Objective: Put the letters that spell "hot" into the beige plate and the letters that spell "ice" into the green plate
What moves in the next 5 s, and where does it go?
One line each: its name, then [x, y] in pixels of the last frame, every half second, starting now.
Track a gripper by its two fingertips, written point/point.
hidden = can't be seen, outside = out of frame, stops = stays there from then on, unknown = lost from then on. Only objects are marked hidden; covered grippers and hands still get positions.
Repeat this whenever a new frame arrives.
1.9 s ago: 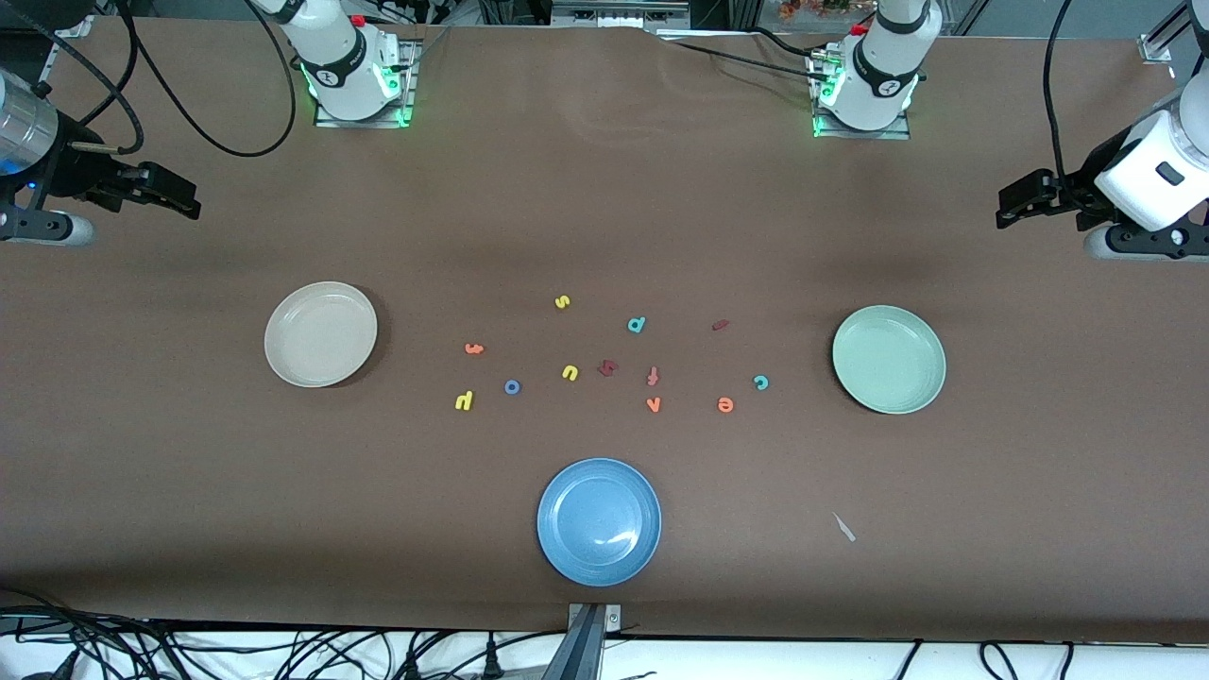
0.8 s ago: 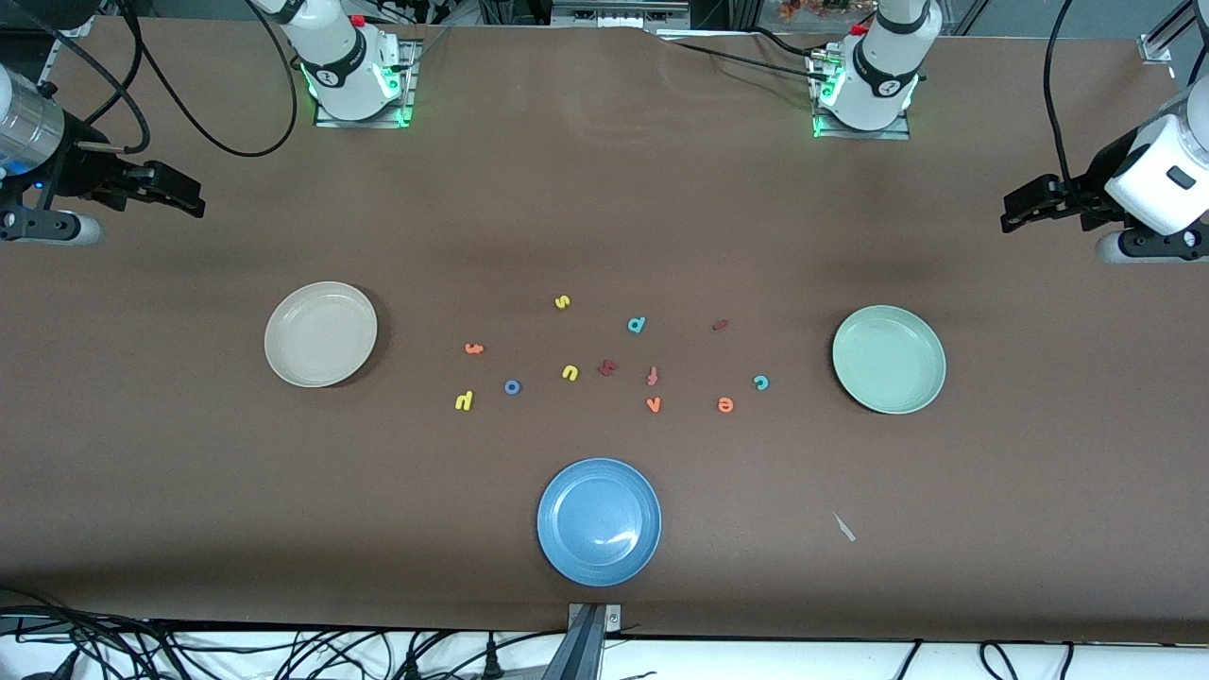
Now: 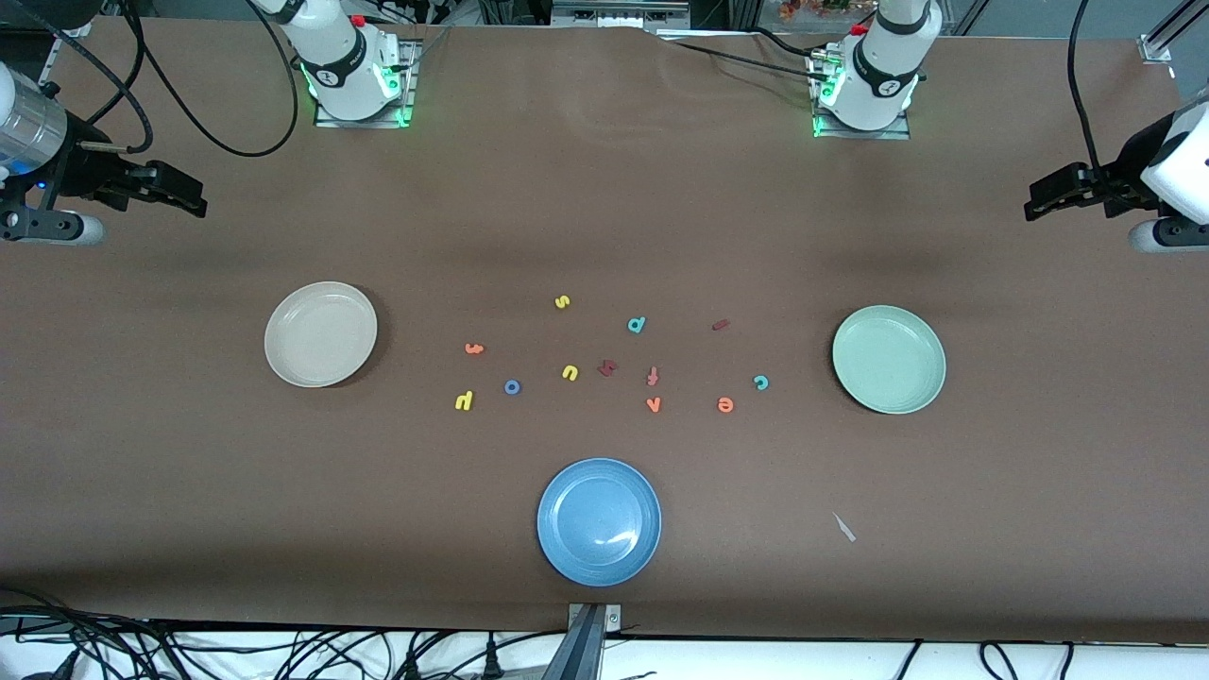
robot's left gripper: [1029, 213]/[1102, 210] [1016, 196]/[1089, 203] [1011, 193]/[1083, 201] [1009, 196]/[1080, 204] [1015, 196]/[1086, 203] [1011, 203]/[1083, 205] [1014, 213]/[1085, 214] stops

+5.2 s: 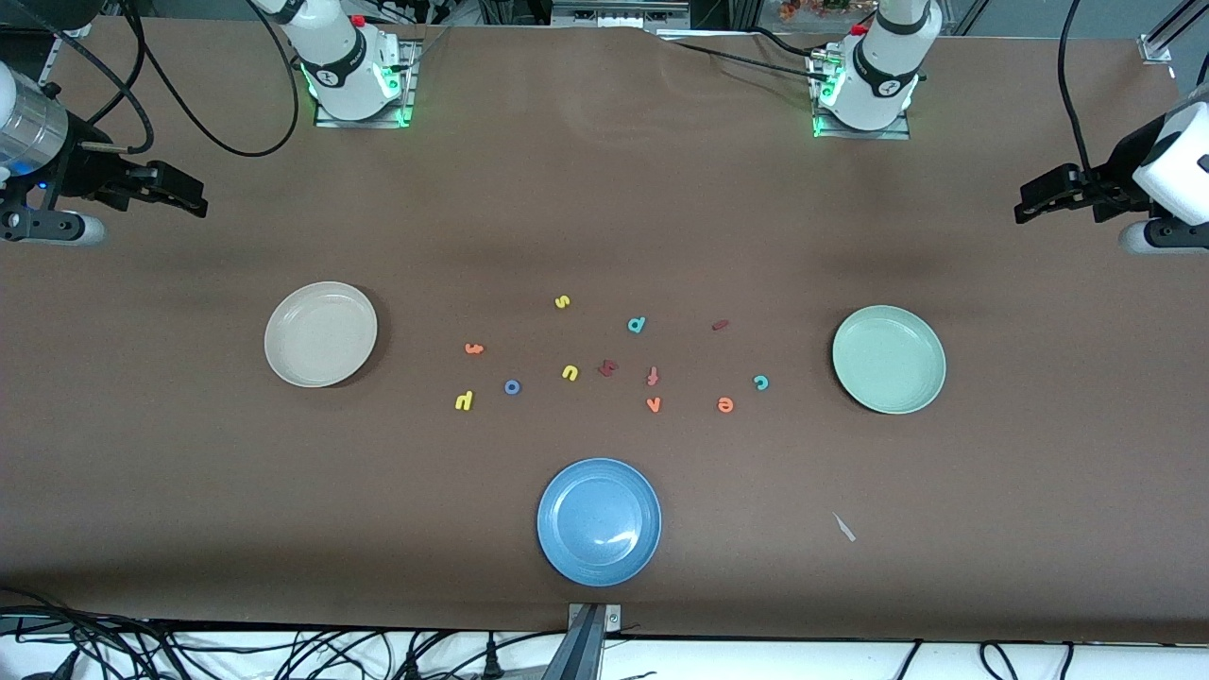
teal letter c: [761, 382] [761, 382] [761, 382] hidden hidden hidden hidden hidden hidden hidden [882, 382]
robot's left gripper: [1019, 215]/[1092, 214] [979, 233]/[1047, 230] [881, 301]/[941, 291] [785, 340]/[837, 321] [750, 374]/[789, 363] [749, 382]/[779, 377] [749, 383]/[773, 380] [756, 386]/[767, 385] [808, 366]/[819, 365] [908, 358]/[918, 361] [879, 348]/[912, 361]
robot's right gripper: [130, 204]/[202, 210] [131, 204]/[202, 210] [157, 213]/[226, 222] [272, 255]/[332, 275] [368, 299]/[418, 324] [391, 342]/[440, 360] [416, 368]/[463, 382] [432, 385]/[479, 395] [436, 389]/[480, 396] [443, 394]/[476, 398] [454, 398]/[467, 399]

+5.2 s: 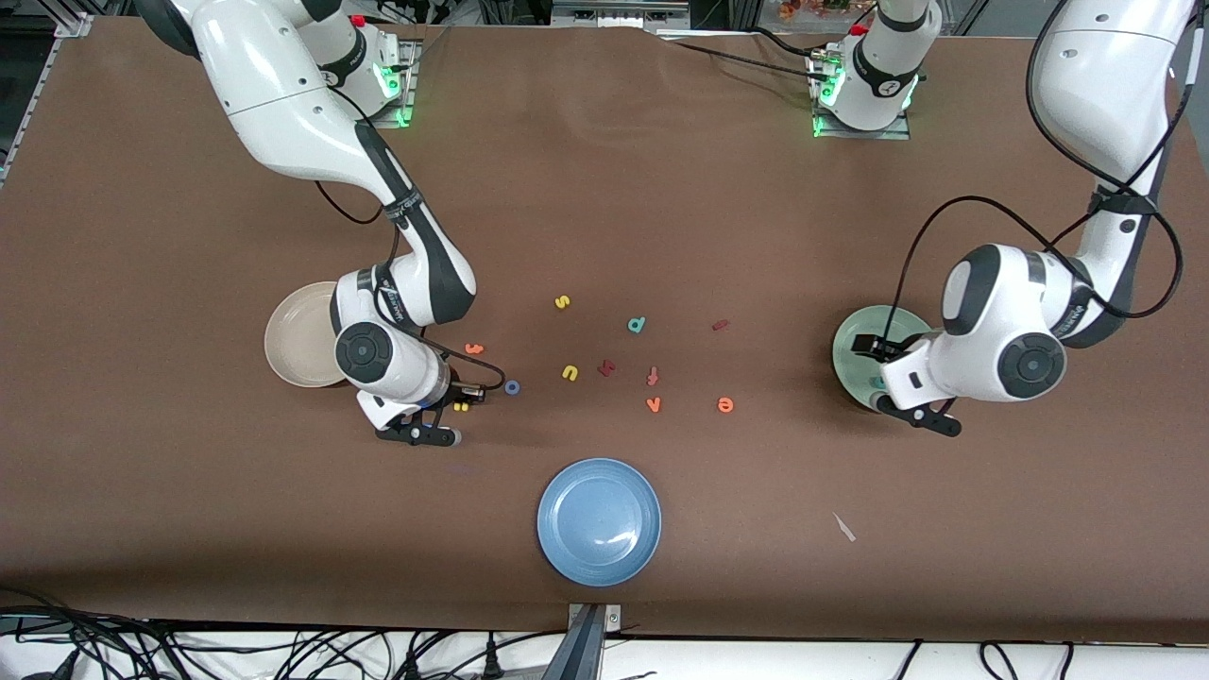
yellow letter h: [463, 400] [425, 390] [359, 361] hidden hidden hidden hidden [327, 344] [327, 344] [327, 344] hidden
robot's left gripper: [861, 349]/[908, 366] [774, 371]/[825, 390] [721, 392]/[768, 409] [718, 393]/[758, 411] [719, 396]/[745, 408] [714, 398]/[741, 410] [709, 394]/[735, 406] [717, 406]/[730, 413] [763, 395]/[777, 401] [855, 364]/[869, 370] [856, 349]/[887, 362]
robot's right gripper: [455, 398]/[468, 399] [424, 386]/[438, 387] [345, 357]/[359, 357] [311, 333]/[330, 333] [309, 330]/[357, 339] [407, 315]/[440, 349] [450, 315]/[468, 357] [468, 325]/[484, 368] [471, 335]/[483, 366] [474, 349]/[479, 361] [473, 351]/[477, 358]

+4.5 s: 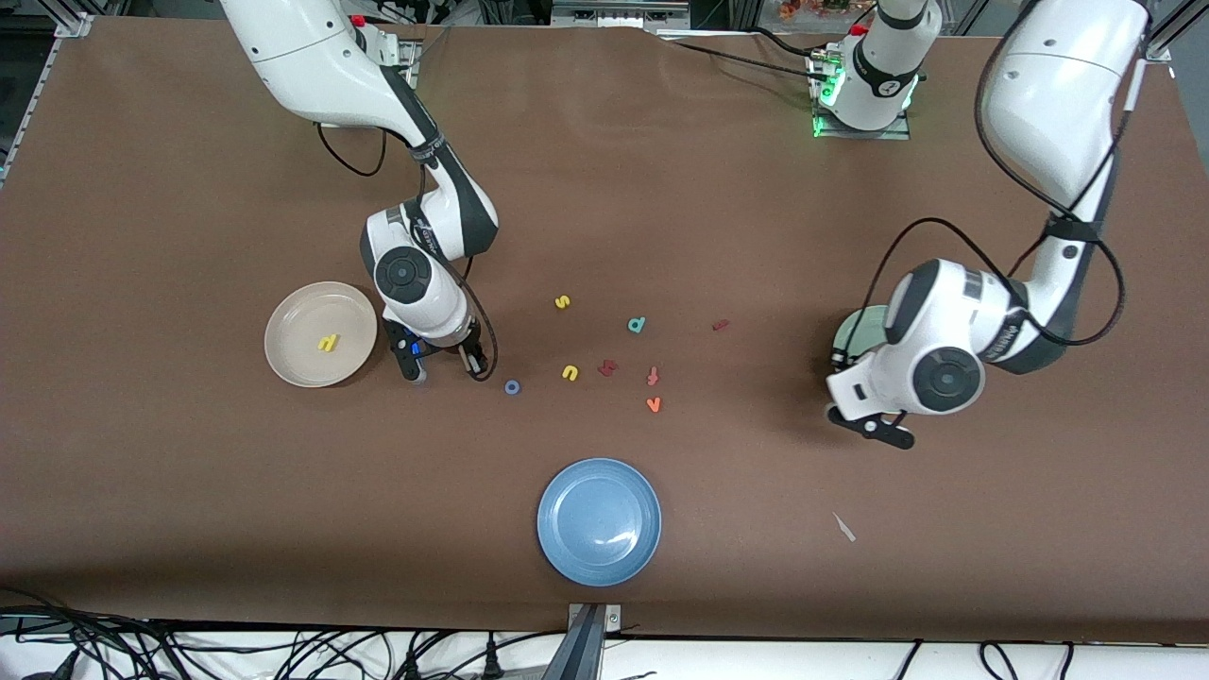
dark red letter i: [720, 325] [720, 325] [720, 325] [720, 325] hidden hidden hidden hidden hidden hidden [865, 348]
robot's left gripper: [850, 365]/[864, 371] [858, 349]/[887, 361] [799, 338]/[850, 351] [720, 333]/[772, 328] [702, 340]/[743, 326] [706, 329]/[730, 320] [709, 325]/[723, 320] [740, 319]/[754, 314] [826, 325]/[842, 323] [865, 331]/[889, 332] [869, 323]/[922, 323]
robot's right gripper: [473, 347]/[479, 362] [474, 351]/[478, 359] [426, 344]/[433, 350] [359, 326]/[367, 330] [315, 316]/[337, 325] [349, 320]/[395, 339] [429, 345]/[475, 363] [472, 361]/[518, 376] [489, 368]/[535, 381] stops

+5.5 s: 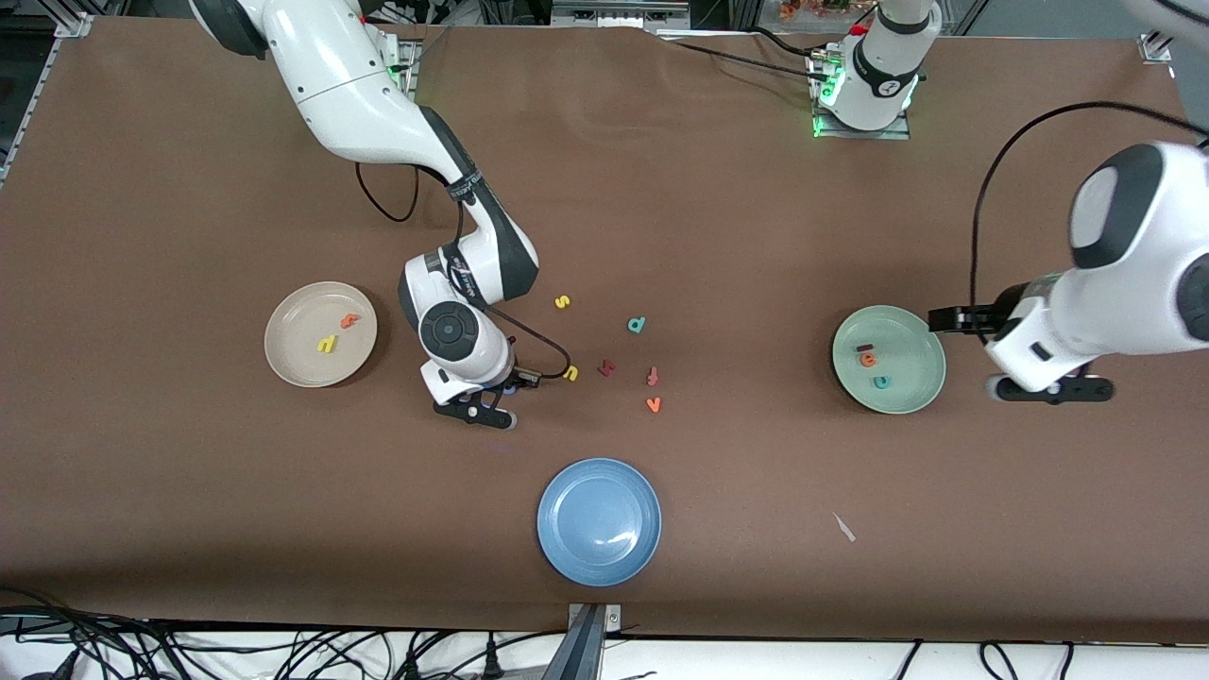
blue letter o: [512, 387] hidden hidden [308, 331] [312, 334] [312, 334] hidden hidden [312, 334] stops
robot's left gripper: [934, 322]/[999, 322] [1004, 297]/[1082, 305] [1001, 269]/[1079, 280] [992, 256]/[1068, 268] [992, 249]/[1069, 261] [995, 248]/[1072, 259] [997, 247]/[1073, 258] [996, 241]/[1072, 252] [963, 219]/[1036, 234] [961, 222]/[1036, 238] [949, 219]/[1024, 237]
robot's right gripper: [502, 379]/[516, 382] [495, 374]/[507, 377] [427, 367]/[440, 369] [325, 331]/[338, 331] [284, 324]/[319, 323] [284, 323]/[339, 329] [312, 313]/[369, 319] [237, 300]/[300, 300] [132, 228]/[207, 227] [105, 205]/[180, 204] [116, 214]/[188, 212]

